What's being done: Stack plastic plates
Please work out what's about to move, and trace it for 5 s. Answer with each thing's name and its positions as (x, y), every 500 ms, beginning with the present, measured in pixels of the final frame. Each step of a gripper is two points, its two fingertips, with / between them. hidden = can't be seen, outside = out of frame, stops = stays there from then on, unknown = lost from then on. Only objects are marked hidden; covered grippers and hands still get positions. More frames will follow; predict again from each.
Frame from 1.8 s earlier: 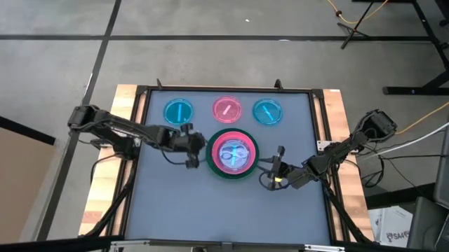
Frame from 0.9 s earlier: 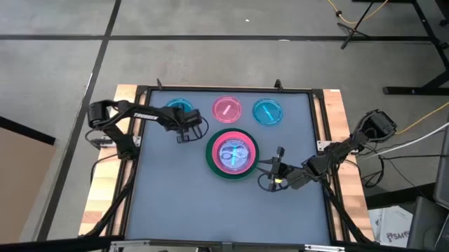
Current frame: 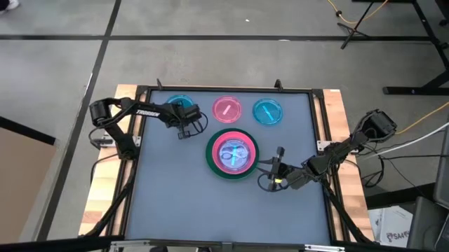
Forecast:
translucent teal plate: (180, 109) (188, 113) (210, 116) (222, 134) (234, 153) stops
robot's left gripper: (184, 120)/(184, 120) (190, 124)/(190, 124) (210, 131)/(210, 131) (224, 150)/(224, 150) (229, 166)/(229, 166) (230, 163)/(230, 165) (223, 161)/(222, 165) (222, 130)/(223, 133) (216, 104)/(217, 106) (214, 99)/(216, 101) (215, 101)/(217, 102)
robot's right gripper: (256, 167)/(257, 162) (256, 168)/(257, 163) (256, 168)/(257, 163) (256, 168)/(257, 163) (256, 168)/(258, 163) (256, 167)/(258, 163) (257, 167)/(258, 162) (256, 163)/(258, 158) (256, 154)/(257, 149) stops

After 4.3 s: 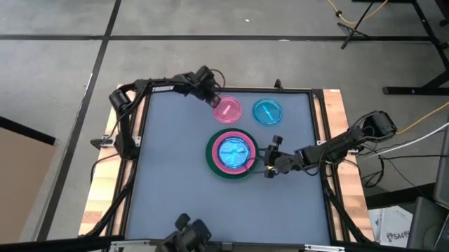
translucent pink plate: (227, 109) (226, 110) (226, 110) (226, 110) (225, 106) (230, 118) (232, 131) (233, 144) (234, 155) stops
robot's left gripper: (213, 98)/(215, 99) (215, 101)/(217, 102) (216, 101)/(218, 103) (217, 105)/(217, 105) (216, 96)/(216, 96) (222, 103)/(222, 103) (231, 124)/(231, 124) (231, 138)/(231, 138) (227, 136)/(228, 139) (225, 140)/(226, 144) (226, 144)/(226, 148)
robot's right gripper: (256, 154)/(258, 150) (257, 155)/(259, 150) (257, 155)/(259, 150) (258, 155)/(259, 151) (258, 156)/(259, 151) (260, 154)/(261, 149) (265, 150)/(266, 145) (266, 149)/(268, 144) (266, 150)/(267, 145) (268, 138)/(269, 134) (266, 130)/(268, 125)

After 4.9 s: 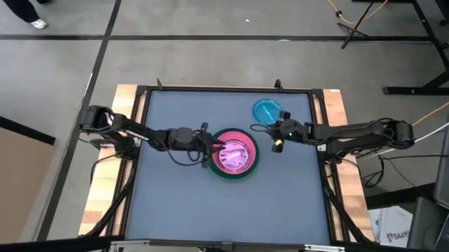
translucent teal plate: (267, 112) (267, 111) (267, 111) (267, 110) (260, 113) (246, 134) (242, 141) (241, 146) (238, 151) stops
robot's left gripper: (226, 144)/(226, 148) (226, 145)/(226, 148) (226, 144)/(226, 148) (226, 143)/(226, 147) (225, 145)/(226, 149) (224, 153)/(225, 157) (221, 168)/(221, 172) (220, 166)/(221, 170) stops
robot's right gripper: (266, 131)/(268, 127) (264, 129)/(265, 124) (264, 125)/(266, 121) (265, 122)/(265, 122) (259, 126)/(259, 126) (249, 147)/(249, 147) (244, 162)/(244, 162) (246, 162)/(246, 162) (243, 166)/(243, 166) (241, 166)/(241, 166) (241, 167)/(241, 162)

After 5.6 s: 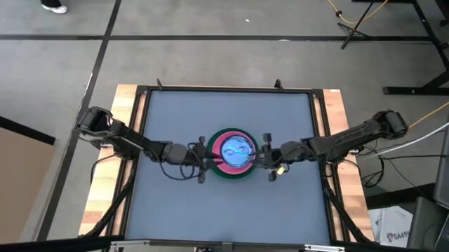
robot's left gripper: (223, 158)/(223, 162) (218, 138)/(218, 138) (195, 136)/(195, 136) (184, 136)/(184, 137) (179, 137)/(179, 137) stops
robot's right gripper: (248, 161)/(248, 156) (264, 142)/(264, 140) (272, 136)/(272, 136) (275, 137)/(275, 137) (278, 137)/(278, 136) (281, 132)/(281, 132) stops

